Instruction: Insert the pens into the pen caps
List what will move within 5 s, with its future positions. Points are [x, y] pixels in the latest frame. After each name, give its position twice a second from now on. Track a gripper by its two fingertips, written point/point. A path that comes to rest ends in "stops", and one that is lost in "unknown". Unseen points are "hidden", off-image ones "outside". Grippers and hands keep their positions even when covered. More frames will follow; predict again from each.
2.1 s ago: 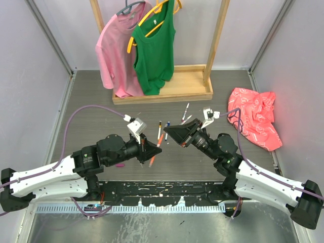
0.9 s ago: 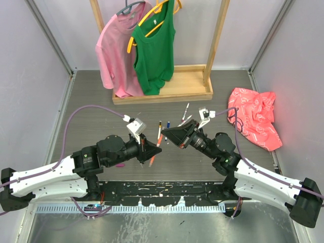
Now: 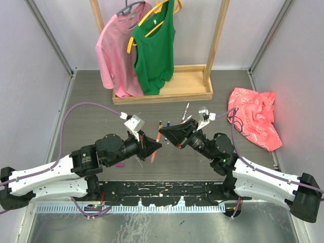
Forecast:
orange pen: [156, 145] [150, 135] [150, 139] [151, 143] [152, 145] [153, 147] [151, 150] [147, 151] [143, 154] [154, 147] [161, 142]
translucent orange pen cap: [160, 130] [152, 119] [153, 123] [156, 128] [157, 131] [159, 134] [158, 137] [155, 139] [152, 142] [160, 134] [166, 128]
robot's left gripper: [159, 141]/[160, 142] [153, 133]/[154, 134] [154, 137]/[154, 137] [155, 139]/[156, 140] [157, 141]/[158, 141] [157, 142]/[157, 142] [156, 144]/[157, 145] [151, 147]/[151, 147] [148, 149]/[148, 150] [158, 142]/[159, 143] [167, 140]/[167, 141]
robot's right gripper: [159, 130]/[160, 129] [162, 131]/[164, 127] [158, 121]/[163, 117] [156, 122]/[161, 118] [156, 122]/[157, 121] [158, 125]/[159, 124] [158, 130]/[158, 130] [153, 134]/[153, 134] [151, 137]/[152, 137] [159, 126]/[160, 126] [164, 125]/[169, 122]

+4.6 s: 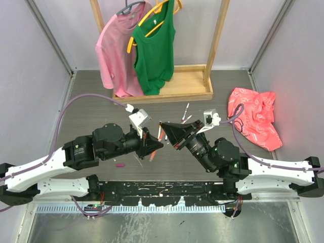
orange pen: [157, 145] [162, 141] [156, 144] [152, 143] [150, 138] [152, 136] [153, 134] [152, 133] [151, 133] [148, 132] [145, 132]
translucent orange pen cap: [163, 132] [168, 126] [161, 130] [155, 128] [151, 124] [153, 126] hidden hidden hidden hidden [147, 121]
robot's left gripper: [161, 141]/[162, 142] [166, 139]/[167, 140] [157, 143]/[158, 143] [157, 146]/[157, 146] [150, 136]/[151, 136] [154, 132]/[155, 133] [154, 130]/[155, 130] [152, 130]/[155, 130] [148, 128]/[152, 128] [139, 123]/[144, 123] [126, 133]/[132, 133]
robot's right gripper: [160, 125]/[162, 124] [167, 126]/[172, 123] [175, 138]/[183, 135] [181, 138]/[191, 137] [183, 145]/[199, 144] [187, 144]/[202, 147] [187, 146]/[203, 148] [186, 148]/[202, 149] stops

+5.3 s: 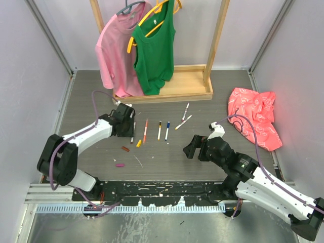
white pen with brown tip: [133, 133] [133, 133] [134, 131] [137, 129] [142, 133] [152, 146] [158, 147] [160, 145] [159, 146] [157, 145] [151, 143]
robot's left gripper: [127, 135]/[132, 135] [130, 133]/[135, 134] [132, 134]/[134, 134] [133, 120]/[134, 120] [139, 138]/[141, 139] [150, 148]/[152, 148] [157, 149]/[158, 149] [159, 148]/[160, 148] [158, 148]/[162, 149] [158, 149]/[161, 150] [153, 147]/[154, 148]
robot's right gripper: [184, 150]/[200, 151] [184, 150]/[200, 151] [184, 150]/[200, 151] [186, 145]/[201, 147] [176, 135]/[187, 138] [164, 137]/[171, 140] [159, 140]/[164, 142] [158, 142]/[159, 143] [157, 143]/[158, 144] [155, 144]/[156, 144] [153, 141]/[158, 142]

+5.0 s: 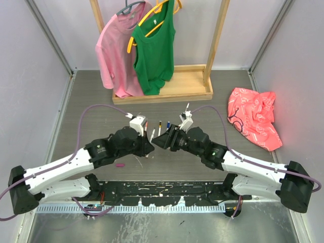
white pen with brown tip: [150, 143] [117, 136] [101, 140] [90, 144] [90, 145] [91, 145] [91, 144] [106, 144] [122, 143] [128, 143] [129, 144]
brown pen cap: hidden [125, 149] [125, 149] hidden hidden hidden hidden hidden hidden [179, 162] [179, 163]
robot's left gripper: [151, 147]/[152, 147] [120, 138]/[122, 138] [103, 141]/[104, 142] [97, 145]/[98, 146] [95, 146]/[96, 146] [97, 146]/[98, 146] [97, 145]/[98, 146] [108, 144]/[109, 144] [128, 147]/[129, 147] [131, 147]/[132, 148] [131, 148]/[132, 148]
robot's right gripper: [152, 140]/[158, 141] [153, 147]/[162, 145] [136, 153]/[145, 149] [123, 150]/[129, 145] [121, 149]/[126, 145] [123, 152]/[126, 148] [124, 151]/[125, 149] [146, 152]/[148, 150] [175, 157]/[178, 156] [178, 161]/[180, 160] [176, 162]/[180, 160]

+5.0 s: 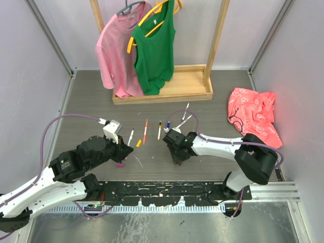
white pen with brown tip: [129, 144] [129, 143] [128, 142] [133, 143] [146, 145] [149, 145] [149, 144] [149, 143] [149, 143] stops
brown pen cap: [179, 163] [180, 161] [178, 148] [170, 127] [162, 119] [159, 119] [158, 121] [157, 123] [156, 124] [154, 126] [151, 128]
robot's left gripper: [131, 148]/[132, 148] [131, 147]/[132, 148] [130, 144]/[131, 145] [136, 146]/[137, 147] [150, 150]/[151, 150] [151, 148]/[152, 149] [150, 147]/[151, 148] [150, 147]/[151, 148] [150, 147]/[151, 148] [150, 146]/[151, 147] [149, 144]/[150, 144]
robot's right gripper: [176, 162]/[180, 160] [178, 161]/[180, 160] [176, 147]/[178, 146] [169, 126]/[170, 125] [161, 116]/[162, 115] [159, 118]/[160, 117] [158, 120]/[159, 119] [157, 122]/[158, 121] [155, 124]/[156, 123] [154, 126]/[154, 125] [150, 128]/[151, 127]

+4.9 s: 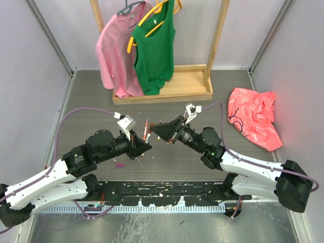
white pen with brown tip: [147, 141] [146, 139] [148, 142] [150, 144] [151, 144] [152, 146] [150, 153] [145, 160] [141, 162] [142, 153] [143, 142]
brown pen cap: [151, 128] [149, 126] [153, 130] [155, 131] [155, 132] [156, 134] [153, 141] [149, 149] [147, 151] [146, 141] [145, 130]
robot's left gripper: [149, 144]/[150, 145] [149, 142]/[149, 143] [151, 145]/[152, 146] [153, 147]/[154, 148] [153, 148]/[154, 148] [154, 147]/[155, 147] [153, 153]/[154, 153] [142, 166]/[143, 167] [143, 163]/[144, 163] [154, 150]/[154, 151] [152, 141]/[152, 142]
robot's right gripper: [150, 128]/[151, 127] [154, 130]/[156, 127] [156, 123]/[160, 120] [153, 124]/[157, 122] [153, 125]/[155, 124] [153, 126]/[154, 125] [151, 134]/[152, 134] [142, 149]/[144, 149] [145, 146]/[146, 146] [147, 138]/[150, 137] [161, 136]/[167, 132]

